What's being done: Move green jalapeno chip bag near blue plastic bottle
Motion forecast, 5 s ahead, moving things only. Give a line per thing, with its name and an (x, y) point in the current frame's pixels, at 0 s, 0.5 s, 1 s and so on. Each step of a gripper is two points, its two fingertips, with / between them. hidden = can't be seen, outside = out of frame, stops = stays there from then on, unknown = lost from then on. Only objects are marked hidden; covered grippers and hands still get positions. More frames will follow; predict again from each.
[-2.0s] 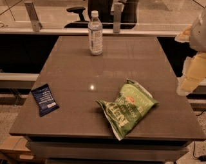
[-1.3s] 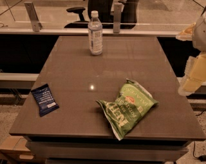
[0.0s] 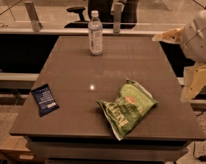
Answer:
green jalapeno chip bag: (127, 108) (127, 108) (127, 108) (127, 108) (127, 108) (129, 110) (130, 111) (130, 110) (131, 104) (132, 95) (137, 81)
robot gripper with yellow fingers: (153, 39)/(183, 101) (142, 50)/(173, 106) (132, 60)/(163, 110) (123, 72)/(156, 121) (115, 84)/(148, 132) (115, 93)/(143, 131) (115, 102)/(138, 130) (118, 103)/(136, 126) (121, 100)/(133, 119) (124, 92)/(132, 108) (128, 77)/(135, 93)

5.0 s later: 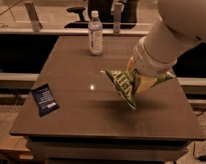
green jalapeno chip bag: (137, 81) (139, 63) (142, 43) (140, 29) (137, 28) (134, 33) (129, 39) (124, 46) (121, 52) (119, 55) (118, 56)
robot gripper with yellow fingers: (128, 77)/(135, 93) (131, 59)/(136, 76) (134, 39)/(138, 56) (133, 25)/(138, 42) (131, 25)/(135, 40) (127, 29)/(132, 43) (123, 36)/(128, 49) (118, 43)/(124, 55) (114, 48)/(121, 60) (112, 51)/(119, 63) (112, 52)/(119, 64)

